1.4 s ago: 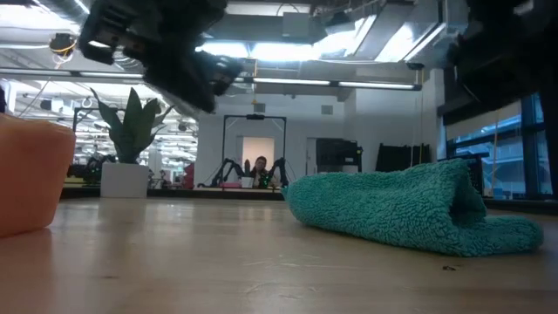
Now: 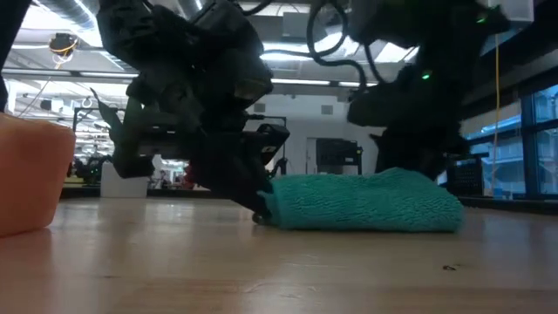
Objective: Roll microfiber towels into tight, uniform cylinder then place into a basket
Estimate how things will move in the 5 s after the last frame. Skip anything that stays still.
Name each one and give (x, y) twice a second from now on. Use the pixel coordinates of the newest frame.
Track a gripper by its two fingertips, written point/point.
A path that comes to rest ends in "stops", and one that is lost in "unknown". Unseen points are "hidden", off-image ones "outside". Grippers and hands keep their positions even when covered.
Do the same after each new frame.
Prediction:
teal microfiber towel: (362, 201) (359, 201) (356, 201) (354, 201) (354, 201) (354, 201) (353, 201) (348, 200) (339, 199) (332, 198) (332, 198)
robot's left gripper: (270, 212)/(270, 212) (258, 209)/(258, 209) (238, 184)/(238, 184) (239, 139)/(239, 139) (232, 133)/(232, 133) (231, 136)/(231, 136) (231, 138)/(231, 138) (230, 138)/(230, 138) (196, 115)/(196, 115) (160, 99)/(160, 99) (143, 93)/(143, 93)
robot's right gripper: (387, 207)/(399, 207) (368, 164)/(376, 164) (374, 95)/(373, 104) (365, 146)/(359, 148) (337, 146)/(339, 151) (332, 148)/(331, 157) (337, 198)/(329, 193) (334, 222)/(332, 221) (327, 222)/(327, 222) (321, 220)/(322, 221) (320, 220)/(321, 221)

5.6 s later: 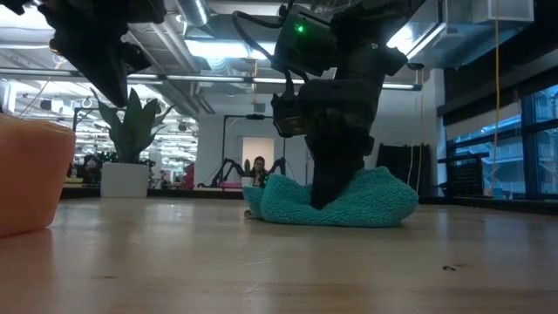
teal microfiber towel: (332, 198) (285, 148) (237, 99) (159, 74) (81, 49) (4, 24) hidden hidden (22, 161) (38, 179) (43, 184)
translucent orange plastic basket: (28, 174) (28, 174) (28, 174) (28, 174) (28, 174) (28, 174) (30, 175) (33, 175) (51, 177) (63, 178) (67, 178)
robot's left gripper: (123, 105)/(123, 105) (119, 107)/(119, 107) (67, 116)/(67, 116) (30, 85)/(30, 85) (19, 77)/(19, 77) (22, 78)/(22, 78) (35, 79)/(35, 79) (36, 79)/(36, 79) (37, 78)/(37, 78) (8, 55)/(8, 55) (8, 55)/(8, 55)
robot's right gripper: (319, 219)/(319, 220) (300, 198)/(301, 199) (230, 105)/(231, 108) (162, 16)/(163, 20) outside outside outside outside outside outside outside

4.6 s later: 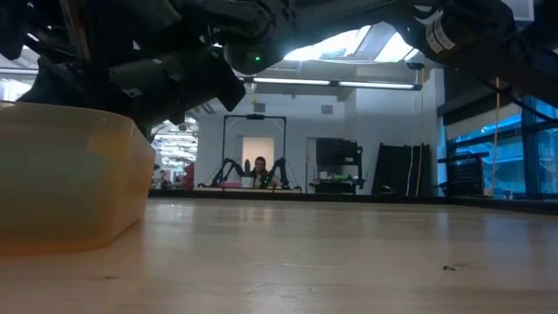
robot's left gripper: (8, 55)/(8, 55) (8, 55)/(8, 55) (8, 55)/(8, 55) (16, 57)/(16, 57) (77, 37)/(77, 37) outside outside (116, 12)/(116, 12) (125, 90)/(125, 90) stops
robot's right gripper: outside outside outside outside/(55, 0) outside/(171, 6) outside (274, 17)/(275, 17) (300, 20)/(300, 21) (315, 14)/(315, 15) (349, 4)/(349, 4) (382, 24)/(382, 24)

